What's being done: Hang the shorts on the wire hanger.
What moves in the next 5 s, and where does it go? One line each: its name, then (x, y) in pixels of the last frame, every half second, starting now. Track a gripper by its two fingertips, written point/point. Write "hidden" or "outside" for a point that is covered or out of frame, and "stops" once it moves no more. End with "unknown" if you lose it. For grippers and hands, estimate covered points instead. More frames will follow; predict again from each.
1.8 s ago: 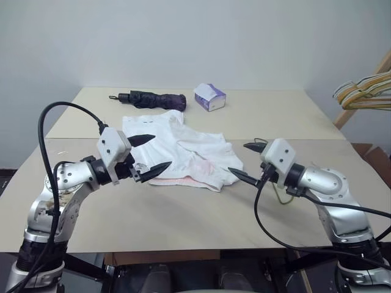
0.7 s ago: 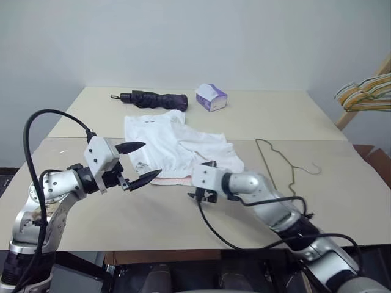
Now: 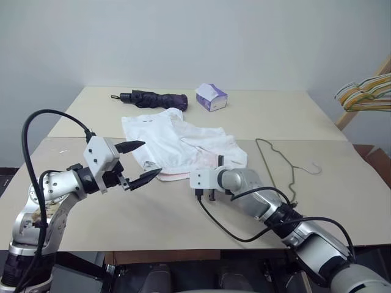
white shorts: (181, 148) (185, 146) (190, 150) (194, 153) (192, 154) (196, 156) (200, 156) (203, 157) (206, 158) (201, 163) (196, 168)
left gripper: (145, 142)/(162, 168) (146, 142)/(163, 168) (150, 144)/(166, 171) (151, 146)/(166, 173) (149, 147)/(166, 173) (138, 159)/(150, 186) (127, 171)/(134, 199) (136, 162)/(140, 187) (144, 157)/(147, 165) stops
right gripper: (205, 176)/(203, 182) (230, 165)/(229, 170) (224, 164)/(215, 184) (203, 169)/(195, 199) (195, 184)/(193, 192) (210, 185)/(208, 190) (222, 181)/(221, 185) (229, 173)/(228, 178) (231, 174)/(230, 178) (232, 164)/(232, 167) (234, 153)/(233, 157)

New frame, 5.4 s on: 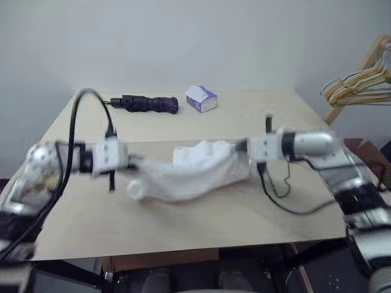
white shorts: (192, 172) (189, 152) (184, 154) (180, 161) (179, 185) (183, 193) (186, 199) (186, 202) stops
green wire hanger: (280, 162) (277, 163) (272, 163) (268, 163) (270, 164) (274, 164) (277, 163) (277, 162) (277, 161) (275, 149) (240, 135)
left gripper: (142, 159)/(142, 164) (137, 145)/(138, 149) (132, 170)/(132, 175) (129, 200)/(129, 205) (132, 242)/(132, 248) (143, 245)/(137, 262) (137, 198)/(129, 232) (147, 157)/(148, 193) (156, 146)/(163, 178) (152, 140)/(163, 169) (158, 130)/(170, 154)
right gripper: (235, 145)/(235, 149) (234, 131)/(234, 135) (234, 152)/(234, 156) (235, 175)/(236, 179) (240, 202)/(242, 206) (249, 202)/(252, 215) (268, 178)/(267, 203) (282, 167)/(275, 186) (283, 174)/(278, 183) (280, 174)/(279, 177) (258, 149)/(257, 152)

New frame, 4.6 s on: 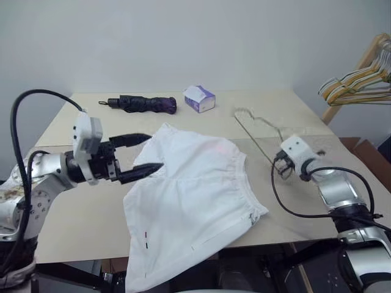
white shorts: (187, 202) (184, 203) (180, 204) (176, 205) (175, 206) (177, 205) (179, 204) (182, 203) stops
green wire hanger: (272, 139) (232, 134) (206, 130) (203, 125) (200, 126) (199, 140) (202, 149) (214, 154) (256, 166) (291, 178) (289, 181)
left gripper: (152, 136)/(164, 164) (160, 128)/(172, 152) (167, 136)/(176, 154) (172, 157)/(175, 166) (166, 159)/(167, 162) (162, 164)/(163, 167) (164, 168)/(164, 171) (160, 157)/(162, 170) (160, 140)/(165, 165) (166, 133)/(173, 162) (170, 136)/(176, 165)
right gripper: (279, 169)/(278, 172) (253, 144)/(252, 147) (238, 127)/(237, 130) (237, 121)/(236, 124) (238, 129)/(235, 148) (242, 142)/(240, 170) (239, 155)/(238, 168) (243, 170)/(242, 173) (272, 195)/(272, 197) (295, 217)/(295, 219) (293, 220)/(293, 222)

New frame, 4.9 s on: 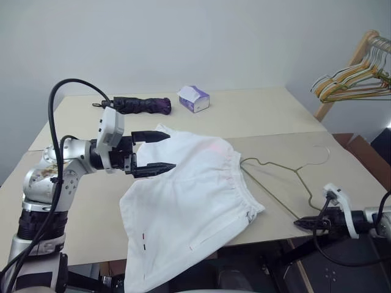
white shorts: (185, 203) (184, 202) (182, 202) (183, 202) (187, 199) (187, 198) (180, 203) (177, 204) stops
green wire hanger: (290, 183) (286, 176) (279, 176) (266, 174) (259, 161) (244, 150) (209, 152) (205, 148) (211, 142) (208, 131) (206, 125)
left gripper: (170, 136)/(176, 165) (170, 138)/(175, 167) (168, 139)/(174, 168) (167, 140)/(173, 169) (166, 141)/(172, 169) (168, 140)/(171, 170) (175, 139)/(169, 170) (172, 158)/(171, 168) (174, 160)/(175, 163) (173, 158)/(173, 161) (170, 156)/(171, 159)
right gripper: (294, 222)/(293, 224) (291, 212)/(291, 215) (289, 214)/(288, 216) (280, 210)/(279, 213) (273, 194)/(272, 196) (265, 177)/(264, 180) (245, 167)/(244, 170) (243, 167)/(241, 170) (247, 160)/(245, 173) (252, 168)/(243, 183) (246, 178)/(233, 191)

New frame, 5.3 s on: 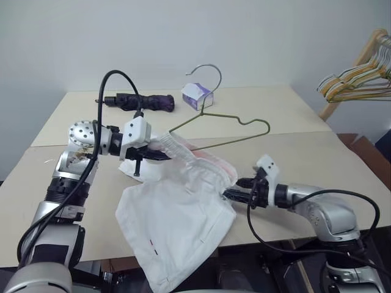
white shorts: (175, 203) (175, 203) (175, 203) (188, 203) (194, 203) (205, 195) (207, 193) (210, 190) (214, 188) (219, 189) (231, 190)
green wire hanger: (206, 125) (206, 125) (205, 125) (195, 150) (192, 159) (197, 152) (200, 148) (204, 144) (209, 140) (229, 140) (256, 144)
left gripper: (170, 156)/(171, 159) (170, 156)/(171, 159) (169, 157)/(170, 159) (161, 170)/(162, 172) (158, 174)/(158, 176) (165, 170)/(166, 172) (166, 167)/(167, 170) (167, 165)/(169, 167) (168, 156)/(170, 162) (166, 124)/(173, 142) (166, 89)/(177, 118)
right gripper: (235, 182)/(222, 193) (233, 183)/(219, 193) (222, 184)/(221, 187) (237, 173)/(236, 176) (243, 172)/(243, 175) (238, 175)/(237, 177) (237, 169)/(236, 172) (236, 164)/(235, 167) (237, 159)/(236, 162) (249, 170)/(248, 173) (264, 181)/(263, 183)

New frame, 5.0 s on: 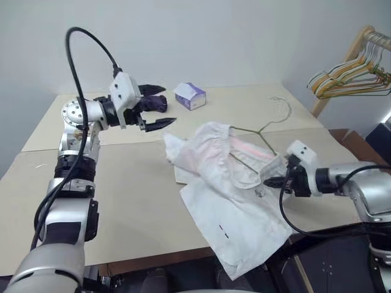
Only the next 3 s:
white shorts: (231, 190) (267, 179) (327, 171) (353, 181) (354, 179) (351, 183) (347, 188)
green wire hanger: (256, 144) (318, 144) (383, 134) hidden hidden hidden hidden
left gripper: (166, 89)/(177, 118) (192, 84)/(209, 107) (207, 85)/(227, 107) (208, 88)/(229, 110) (208, 89)/(228, 112) (209, 90)/(229, 114) (197, 100)/(216, 123)
right gripper: (264, 181)/(263, 183) (304, 173)/(304, 177) (348, 156)/(347, 160) outside outside outside (351, 81)/(327, 116)

